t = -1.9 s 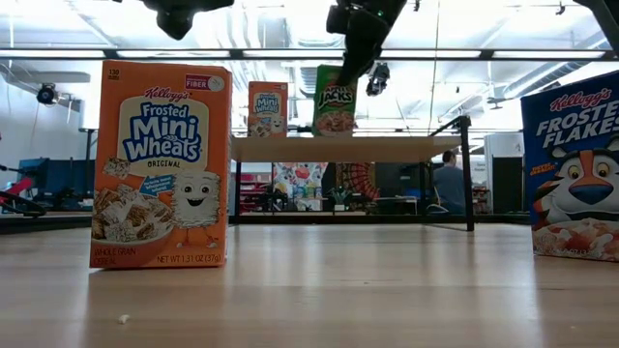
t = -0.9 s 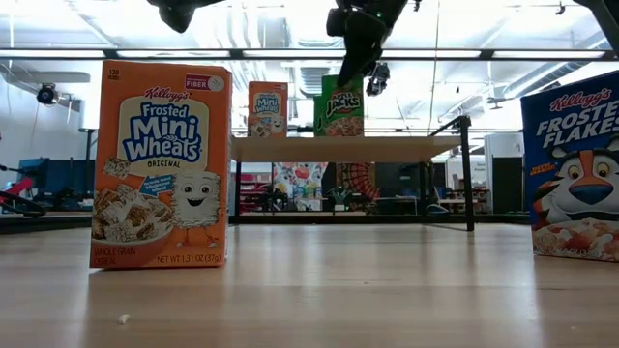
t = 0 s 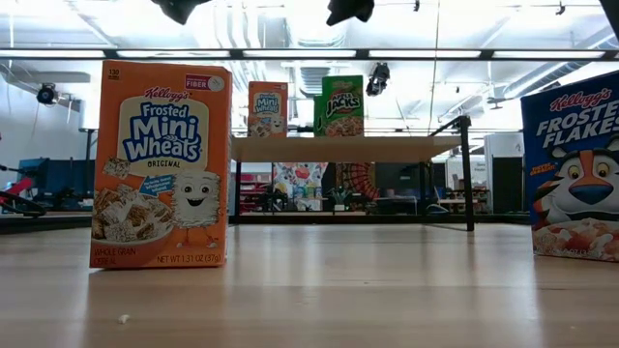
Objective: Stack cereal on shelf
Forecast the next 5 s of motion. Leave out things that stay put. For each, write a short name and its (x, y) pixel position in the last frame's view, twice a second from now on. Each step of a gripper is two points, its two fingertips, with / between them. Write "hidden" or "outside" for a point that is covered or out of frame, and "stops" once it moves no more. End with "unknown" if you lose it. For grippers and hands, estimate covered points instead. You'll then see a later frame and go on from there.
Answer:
robot's right gripper: (330, 11)/(329, 23) (330, 32)/(329, 39) (371, 97)/(371, 97) (357, 106)/(357, 106) (344, 98)/(344, 98) (365, 106)/(365, 106) (366, 114)/(366, 114) (357, 121)/(357, 121) (335, 105)/(335, 105) (336, 100)/(336, 100) (329, 108)/(329, 108)

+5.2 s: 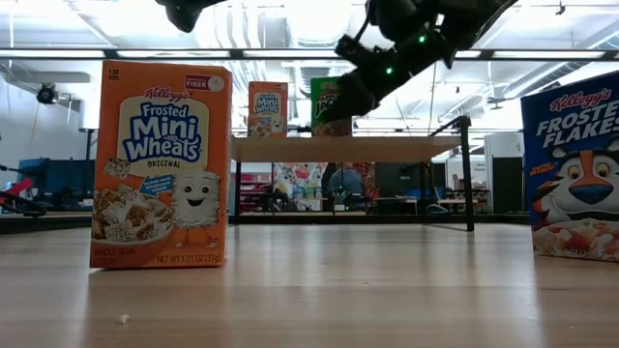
robot's left gripper: outside outside outside (249, 6)/(249, 6) (253, 7)/(253, 7) (253, 7)/(253, 7) (254, 4)/(254, 4) stops
robot's right gripper: (322, 120)/(322, 120) (324, 125)/(324, 125) (325, 127)/(325, 127) (325, 101)/(325, 101) (345, 90)/(345, 90) (349, 97)/(349, 97) (364, 112)/(364, 112) (363, 86)/(363, 86) (346, 61)/(351, 65) (331, 73)/(341, 81) (332, 89)/(341, 93)

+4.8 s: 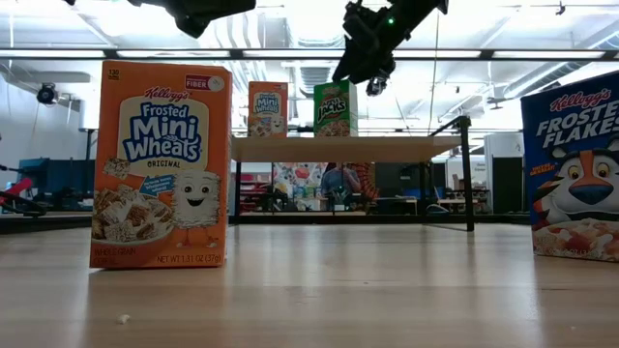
robot's left gripper: (250, 2)/(250, 2) (250, 2)/(250, 2) (250, 2)/(250, 2) outside stops
robot's right gripper: (333, 80)/(343, 86) (335, 90)/(340, 92) (334, 89)/(335, 90) (334, 91)/(335, 89) (338, 67)/(340, 69) (351, 75)/(350, 78) (347, 105)/(347, 105) (347, 104)/(347, 104) (326, 106)/(326, 106) (320, 109)/(320, 109) (323, 81)/(323, 81)

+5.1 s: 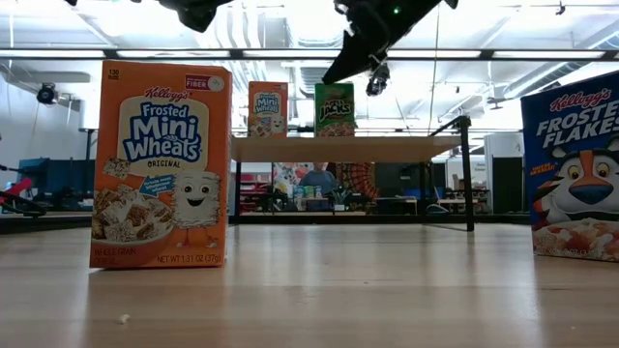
blue Frosted Flakes cereal box: (580, 168) (580, 168) (580, 168) (580, 168) (580, 168) (551, 132) (521, 96) (475, 64) (416, 37) (413, 43) (419, 74)
robot's right gripper: (324, 81)/(324, 81) (366, 62)/(366, 62) outside (562, 16)/(583, 37) (568, 70)/(591, 87) (575, 114)/(585, 118) (563, 73)/(570, 82) (439, 1)/(444, 14) outside/(410, 8) (417, 10)/(418, 16) (421, 49)/(416, 50)

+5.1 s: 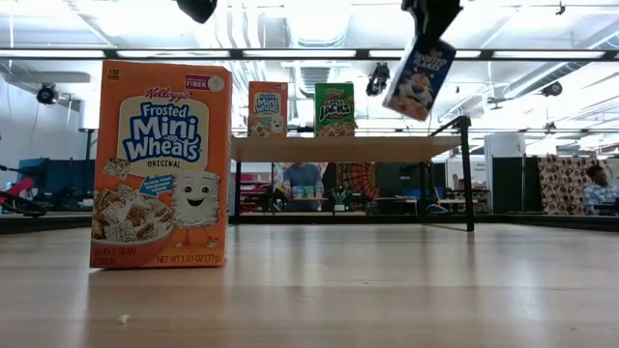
blue Frosted Flakes cereal box: (420, 78) (404, 102) (395, 104) (392, 105) (400, 112) stops
robot's right gripper: (422, 55)/(417, 56) (407, 85)/(402, 84) (390, 82)/(386, 80) (393, 94)/(391, 94) (391, 90)/(388, 91) (386, 58)/(385, 60) (388, 42)/(387, 47) (383, 55)/(383, 56) (382, 74)/(383, 75) (386, 81)/(386, 81) (388, 80)/(390, 79)

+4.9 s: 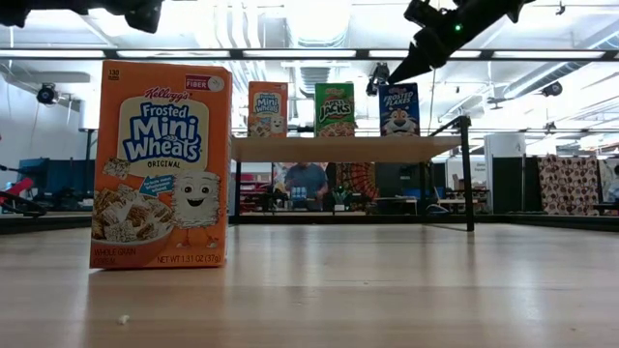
robot's right gripper: (387, 81)/(388, 81) (389, 73)/(392, 71) (388, 73)/(392, 71) (398, 73)/(402, 74) (410, 87)/(413, 88) (412, 83)/(411, 82) (400, 68)/(404, 73) (392, 86)/(398, 90) (391, 100)/(396, 101) (390, 106)/(394, 108) (388, 105)/(391, 106)

